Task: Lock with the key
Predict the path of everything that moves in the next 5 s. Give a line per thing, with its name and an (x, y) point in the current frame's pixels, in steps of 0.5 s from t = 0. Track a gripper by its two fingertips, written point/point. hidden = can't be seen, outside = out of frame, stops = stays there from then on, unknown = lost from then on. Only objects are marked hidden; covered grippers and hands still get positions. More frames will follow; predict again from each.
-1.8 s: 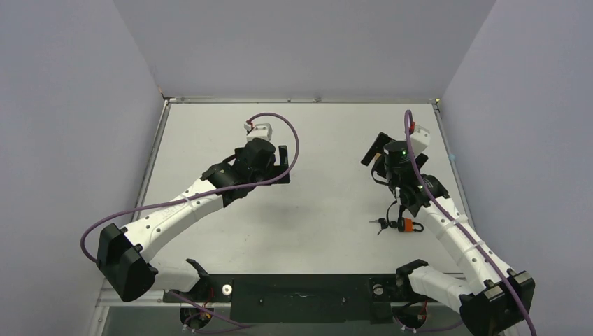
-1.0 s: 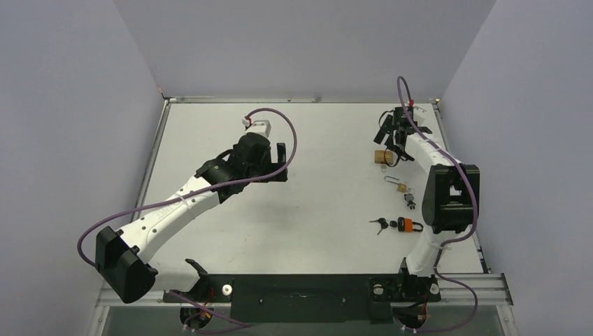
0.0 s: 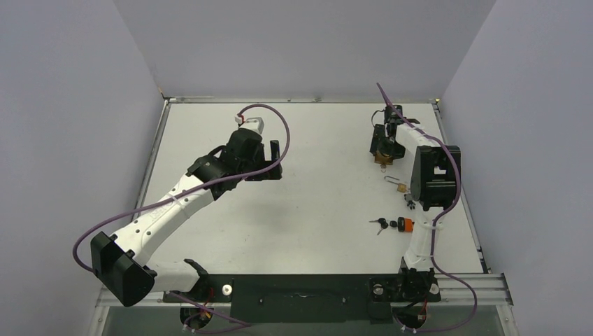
large brass padlock: (384, 151) (358, 160) (331, 170) (320, 176) (315, 178) (311, 178) (312, 175) (313, 172) (303, 145) (292, 105) (298, 97)
small silver key with ring: (384, 167) (361, 175) (335, 184) (327, 192) (323, 197) (320, 200) (323, 197) (325, 193) (315, 163) (306, 122) (313, 116)
robot's left gripper: (254, 170)/(280, 169) (252, 171)/(278, 167) (263, 168)/(285, 161) (275, 156)/(291, 154) (292, 144)/(296, 154) (306, 150)/(304, 164) (306, 157)/(305, 164) (309, 157)/(309, 158) (302, 137)/(302, 137) (281, 88)/(282, 88) (297, 80)/(297, 81)
robot's right gripper: (376, 153)/(390, 157) (355, 160)/(369, 162) (320, 170)/(335, 169) (311, 180)/(324, 178) (307, 184)/(317, 181) (307, 182)/(314, 180) (308, 180)/(314, 176) (311, 178)/(318, 172) (304, 145)/(318, 133) (322, 99)/(322, 81) (308, 98)/(307, 77)

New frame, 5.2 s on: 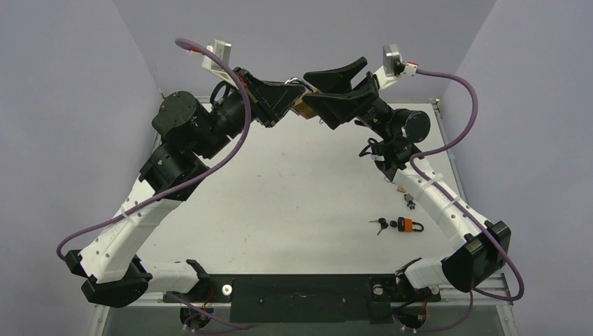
large brass padlock: (304, 98) (308, 96) (308, 97) (308, 97) (307, 99) (305, 120) (316, 161) (314, 179) (318, 180) stops
robot's left gripper: (301, 84)/(302, 84) (301, 82)/(302, 82) (302, 83)/(302, 83) (302, 82)/(302, 82) (302, 82)/(302, 82) (288, 111)/(296, 115) (275, 142)/(284, 153) (288, 169)/(293, 179) (281, 157)/(286, 166) (291, 160)/(295, 165) (295, 170)/(297, 174)
robot's right gripper: (305, 96)/(304, 78) (303, 107)/(302, 93) (310, 107)/(308, 96) (309, 107)/(307, 98) (306, 106)/(305, 101) (305, 128)/(304, 126) (321, 169)/(321, 166) (316, 186)/(317, 184) (323, 185)/(324, 183) stops

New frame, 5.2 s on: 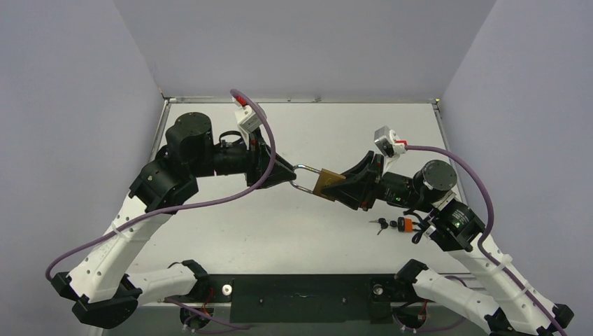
large brass padlock: (318, 182) (313, 184) (309, 185) (309, 183) (313, 175) (314, 167) (314, 163) (315, 161) (315, 158) (315, 154) (315, 148)
robot's left gripper: (294, 169)/(296, 173) (293, 175)/(293, 175) (286, 177)/(286, 177) (289, 173)/(289, 173) (296, 165)/(296, 165) (297, 156)/(297, 156) (298, 156)/(298, 156) (301, 154)/(301, 154) (303, 151)/(303, 151) (304, 148)/(305, 148) (305, 141)/(305, 141)
robot's right gripper: (321, 188)/(322, 186) (320, 191)/(320, 188) (313, 191)/(312, 188) (309, 191)/(309, 188) (309, 184)/(310, 182) (307, 174)/(309, 172) (308, 171)/(310, 169) (309, 168)/(311, 166) (308, 165)/(311, 163) (309, 162)/(311, 160) (308, 153)/(310, 152)

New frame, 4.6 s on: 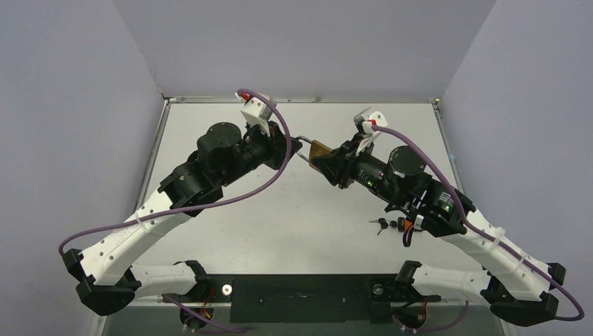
large brass padlock: (315, 153) (315, 146) (313, 138) (315, 130) (316, 129) (315, 139) (314, 133) (322, 124) (328, 118) (335, 116) (330, 127)
robot's left gripper: (305, 146)/(305, 146) (304, 140)/(305, 140) (303, 133)/(303, 133) (305, 125)/(305, 125) (305, 124)/(305, 124) (304, 134)/(304, 134) (305, 126)/(305, 127) (314, 120)/(314, 120) (312, 116)/(313, 117) (322, 115)/(322, 115) (306, 133)/(306, 133)
robot's right gripper: (308, 160)/(311, 158) (307, 151)/(309, 149) (304, 143)/(307, 141) (304, 134)/(306, 132) (301, 130)/(304, 129) (298, 141)/(300, 139) (299, 134)/(301, 133) (303, 122)/(306, 120) (300, 119)/(302, 117) (303, 115)/(304, 113) (297, 134)/(298, 132)

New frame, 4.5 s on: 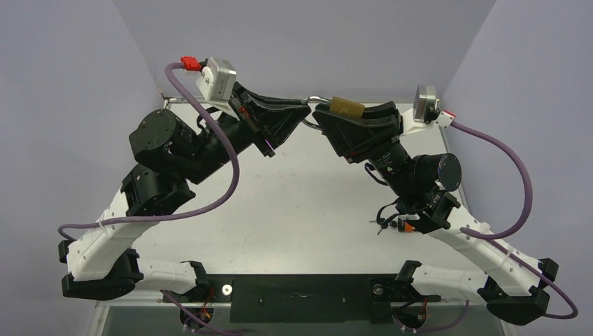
large brass padlock: (335, 116) (330, 128) (324, 141) (319, 153) (321, 154) (321, 172) (317, 170) (319, 165) (320, 162) (319, 165) (317, 167)
robot's left gripper: (321, 115)/(322, 115) (306, 134)/(306, 135) (304, 152)/(305, 152) (304, 157)/(305, 157) (305, 156)/(305, 156) (316, 160)/(316, 160) (317, 154)/(317, 154) (317, 147)/(317, 147) (317, 139)/(317, 139) (316, 143)/(320, 146) (315, 149)/(318, 151)
robot's right gripper: (303, 115)/(304, 113) (297, 135)/(299, 133) (303, 152)/(304, 150) (305, 156)/(306, 154) (307, 158)/(309, 156) (314, 162)/(316, 158) (325, 165)/(322, 154) (325, 169)/(320, 157) (324, 166)/(324, 165) (323, 170)/(322, 168) (322, 172)/(322, 170)

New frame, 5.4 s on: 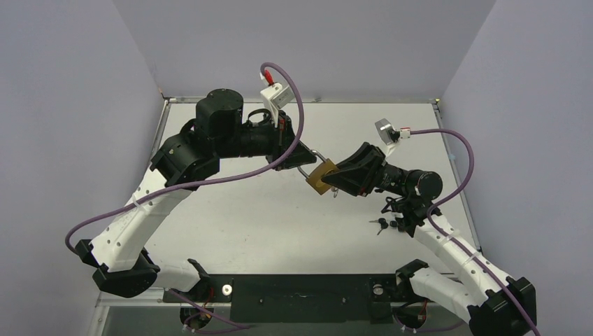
large brass padlock: (318, 172) (314, 169) (312, 153) (313, 155) (312, 157) (299, 143) (282, 139) (283, 163) (287, 173) stops
small silver key with ring: (334, 190) (325, 185) (330, 170) (329, 171) (328, 173) (327, 166) (324, 156) (309, 163) (309, 171) (303, 179) (303, 183)
robot's left gripper: (316, 158)/(317, 158) (311, 156)/(312, 156) (307, 139)/(307, 139) (310, 142)/(310, 142) (307, 142)/(307, 142) (293, 128)/(294, 128) (277, 125)/(277, 125) (280, 152)/(280, 152) (284, 165)/(284, 164) (284, 166)/(285, 166) (274, 175)/(282, 170)
robot's right gripper: (323, 176)/(322, 174) (328, 172)/(324, 157) (335, 175)/(328, 160) (322, 173)/(321, 171) (322, 174)/(322, 174) (324, 172)/(324, 172) (322, 161)/(322, 161) (308, 166)/(308, 166) (308, 177)/(308, 177) (301, 181)/(303, 181) (299, 179)/(311, 181)

